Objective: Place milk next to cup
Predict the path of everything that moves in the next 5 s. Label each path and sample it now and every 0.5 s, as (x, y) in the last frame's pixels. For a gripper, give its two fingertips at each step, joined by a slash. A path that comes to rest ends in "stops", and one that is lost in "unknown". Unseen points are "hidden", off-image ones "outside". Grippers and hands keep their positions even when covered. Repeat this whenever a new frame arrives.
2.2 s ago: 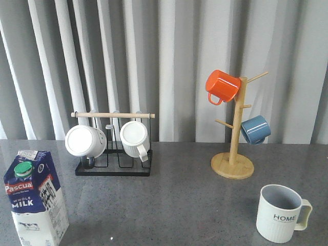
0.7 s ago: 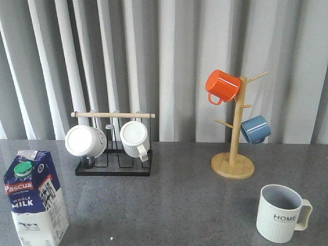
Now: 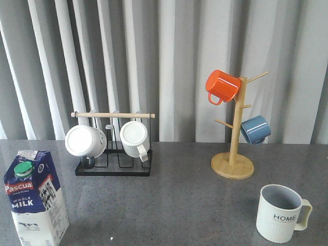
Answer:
white HOME mug: (281, 213) (281, 213) (281, 213) (281, 213) (281, 213) (281, 213) (281, 213) (281, 213) (281, 213) (281, 213) (287, 207)
robot's right gripper: outside outside outside outside outside (324, 230)/outside outside (320, 234)/outside (315, 232)/outside (308, 231)/outside (312, 218)/(313, 218)

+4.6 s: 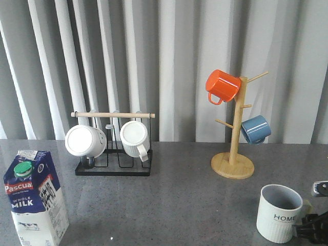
white HOME mug: (281, 213) (288, 205) (223, 187) (205, 221) (204, 224) stops
robot's left gripper: outside outside outside outside outside outside outside outside outside outside/(24, 126) outside/(29, 147)
robot's right gripper: (306, 228)/outside (313, 214)/(314, 214) (248, 186)/(249, 186) (227, 224)/(228, 224) (224, 241)/(241, 234) (244, 213)/(265, 205) outside outside outside outside outside

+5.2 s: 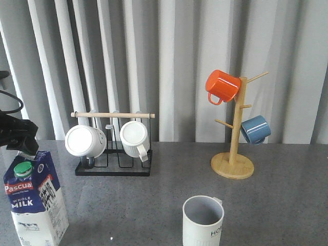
blue and white milk carton: (37, 200) (37, 200) (37, 200) (37, 200) (52, 199) (92, 196) (133, 193) (146, 198) (146, 198) (147, 198) (148, 199)
robot's left gripper: (2, 151)/(32, 152) (9, 153)/(38, 153) (12, 156)/(40, 155) (15, 177)/(37, 177) (29, 168)/(45, 167) (98, 128)/(110, 126) (121, 165)/(134, 165) (129, 176)/(142, 177) (132, 177)/(145, 179) (130, 178)/(147, 179) (127, 178)/(149, 180)

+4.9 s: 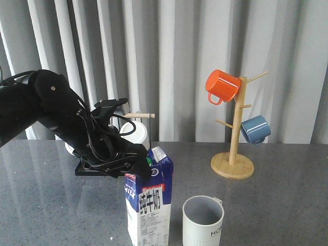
robot's left gripper: (127, 178)/(149, 180) (129, 175)/(152, 177) (92, 134)/(117, 139) (18, 70)/(21, 71) outside outside outside outside outside stops

